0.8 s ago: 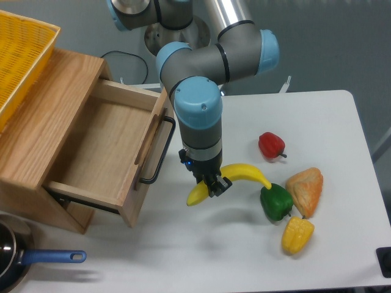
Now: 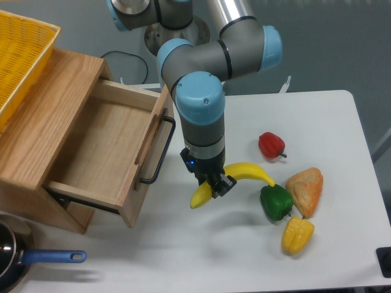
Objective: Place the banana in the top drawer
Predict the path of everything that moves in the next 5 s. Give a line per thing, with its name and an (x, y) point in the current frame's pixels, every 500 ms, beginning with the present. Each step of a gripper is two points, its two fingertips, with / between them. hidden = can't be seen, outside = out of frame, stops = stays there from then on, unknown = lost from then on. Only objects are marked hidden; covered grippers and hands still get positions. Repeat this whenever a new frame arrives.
yellow banana: (230, 179) (230, 167) (226, 134) (204, 109) (177, 95) (154, 96) (134, 107) (122, 110) (110, 112) (109, 119) (110, 124)
gripper: (215, 195)/(205, 187) (217, 187)/(205, 180) (212, 153)/(200, 147) (194, 123)/(182, 117) (162, 113)/(149, 107) (143, 115)/(128, 109) (126, 129)/(111, 125) (115, 132)/(99, 128) (101, 134)/(85, 130) (101, 141)/(86, 138) (107, 146)/(91, 143)

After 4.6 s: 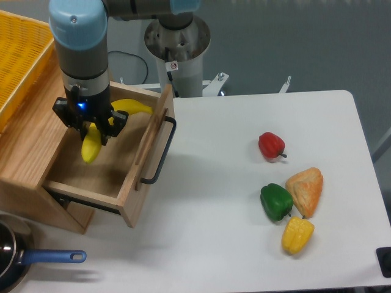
yellow banana: (109, 121) (111, 125) (113, 128) (116, 132) (120, 134) (119, 135) (122, 139) (128, 145) stops
wooden drawer with black handle: (111, 151) (112, 151) (114, 152) (116, 153) stops
gripper: (103, 143)/(88, 140) (107, 147)/(92, 143) (108, 149)/(92, 146) (110, 155)/(95, 152) (115, 156)/(100, 153) (115, 159)/(100, 155) (113, 159)/(95, 155) (118, 158)/(90, 152) (121, 147)/(94, 138) (138, 130)/(111, 118) (170, 123)/(147, 108)

